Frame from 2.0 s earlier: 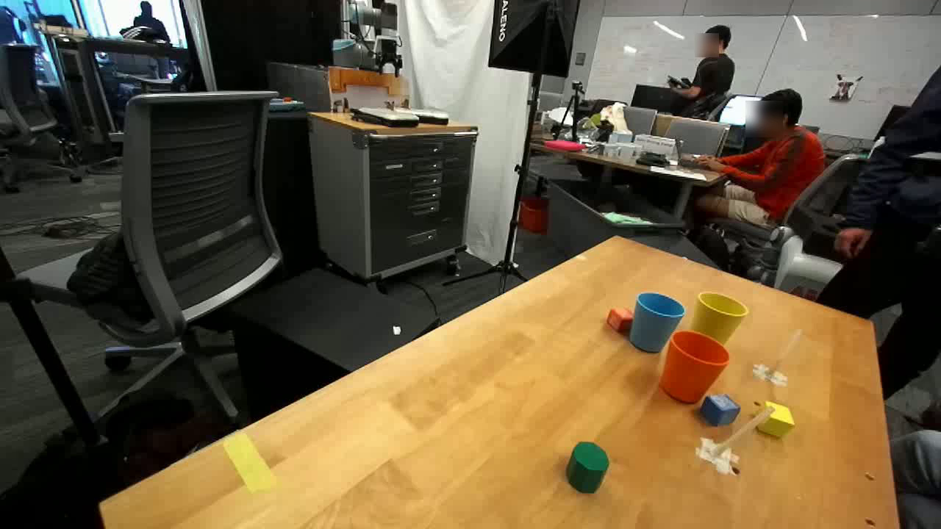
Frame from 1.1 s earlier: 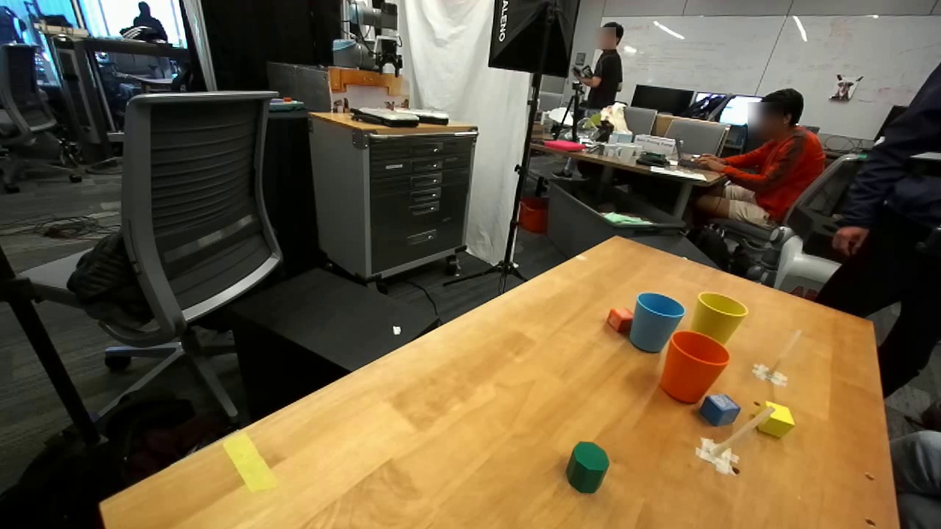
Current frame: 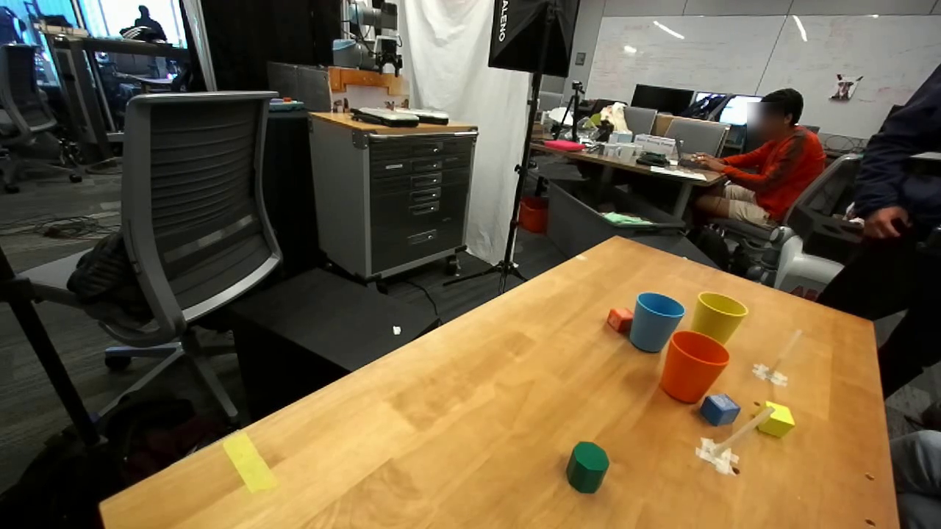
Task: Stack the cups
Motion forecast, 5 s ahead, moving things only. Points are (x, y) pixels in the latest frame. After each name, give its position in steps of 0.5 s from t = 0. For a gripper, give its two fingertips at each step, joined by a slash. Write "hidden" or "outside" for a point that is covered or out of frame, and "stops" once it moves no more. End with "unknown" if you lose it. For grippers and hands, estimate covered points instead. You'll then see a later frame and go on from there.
gripper: outside (884, 156)/(822, 140) (815, 179)/(754, 158) (788, 196)/(730, 173) (764, 216)/(710, 195) (751, 239)/(698, 220) (745, 262)/(693, 244) (741, 281)/(689, 266) (734, 293)/(682, 279) (726, 300)/(675, 287) (732, 301)/(680, 293)

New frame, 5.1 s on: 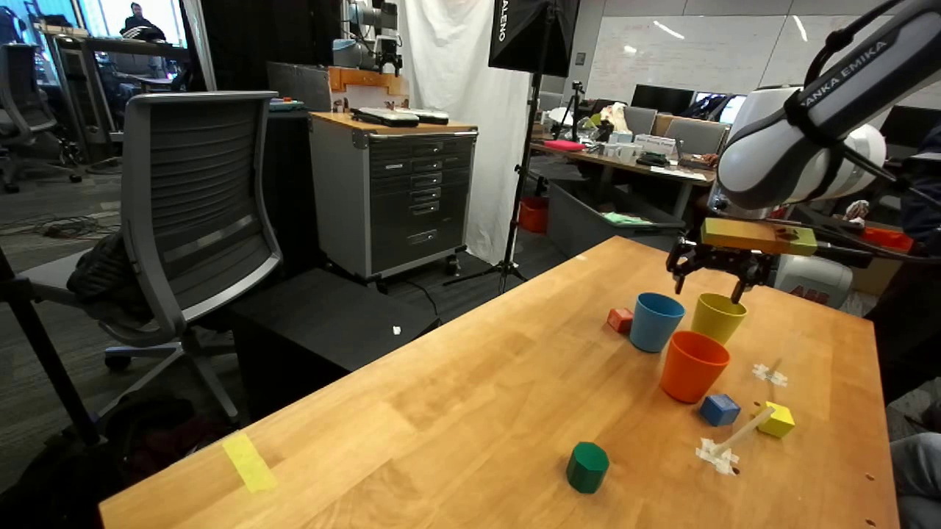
yellow cup: (718, 320) (718, 320) (718, 320) (722, 305) (726, 290) (725, 273) (720, 254) (715, 236) (703, 253) (684, 266) (669, 273)
gripper: (732, 301)/(680, 293) (729, 302)/(677, 296) (712, 311)/(689, 308) (703, 307)/(701, 306) (706, 289)/(704, 289) (727, 236)/(724, 235) (716, 207)/(713, 206) (700, 215)/(697, 215) (686, 235)/(683, 235) (667, 250)/(664, 250) (652, 257)/(649, 257)

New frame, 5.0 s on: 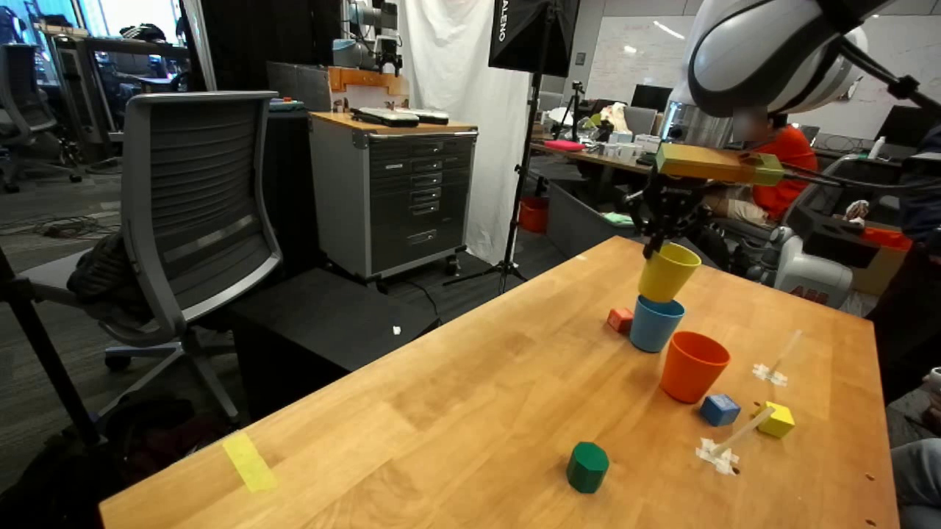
yellow cup: (669, 273) (665, 292) (660, 312) stops
gripper: (652, 257)/(649, 257) (650, 268)/(647, 267) (659, 270)/(640, 268) (676, 265)/(626, 260) (686, 227)/(631, 218) (698, 221)/(642, 212) (685, 255)/(630, 249) (671, 291)/(618, 288) (663, 307)/(613, 306) (650, 323)/(628, 323) (642, 324)/(638, 324)

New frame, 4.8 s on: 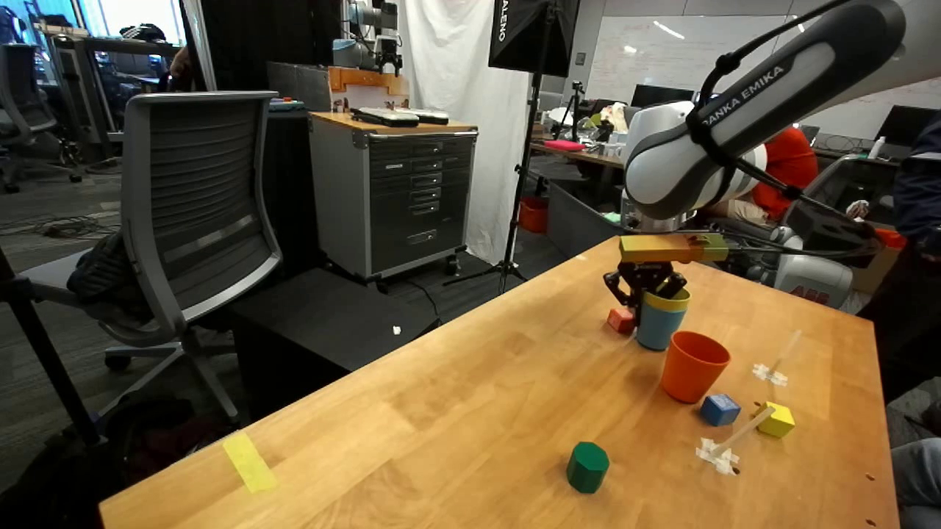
yellow cup: (665, 309) (663, 303) (677, 282) (701, 269) (722, 288) (728, 315) (726, 329) (719, 334) (709, 333) (704, 331) (701, 338)
blue cup: (660, 319) (660, 313) (673, 293) (694, 279) (715, 299) (720, 327) (717, 340) (710, 345) (702, 344) (696, 342) (693, 347)
gripper: (643, 324)/(638, 324) (642, 321)/(638, 321) (651, 295)/(647, 295) (672, 280)/(668, 279) (688, 301)/(683, 301) (695, 332)/(690, 332) (696, 345)/(691, 346) (683, 348)/(679, 348) (680, 345)/(671, 346) (700, 334)/(666, 339) (711, 335)/(662, 344)

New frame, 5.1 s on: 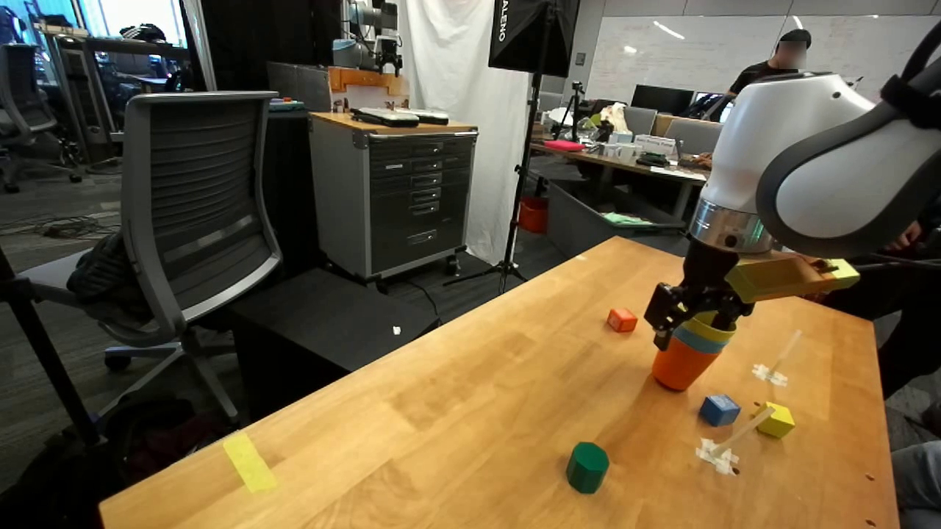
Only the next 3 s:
gripper: (712, 337)/(661, 347) (705, 343)/(656, 352) (699, 325)/(649, 331) (709, 304)/(658, 306) (750, 295)/(703, 300) (817, 316)/(781, 333) (819, 316)/(784, 334)

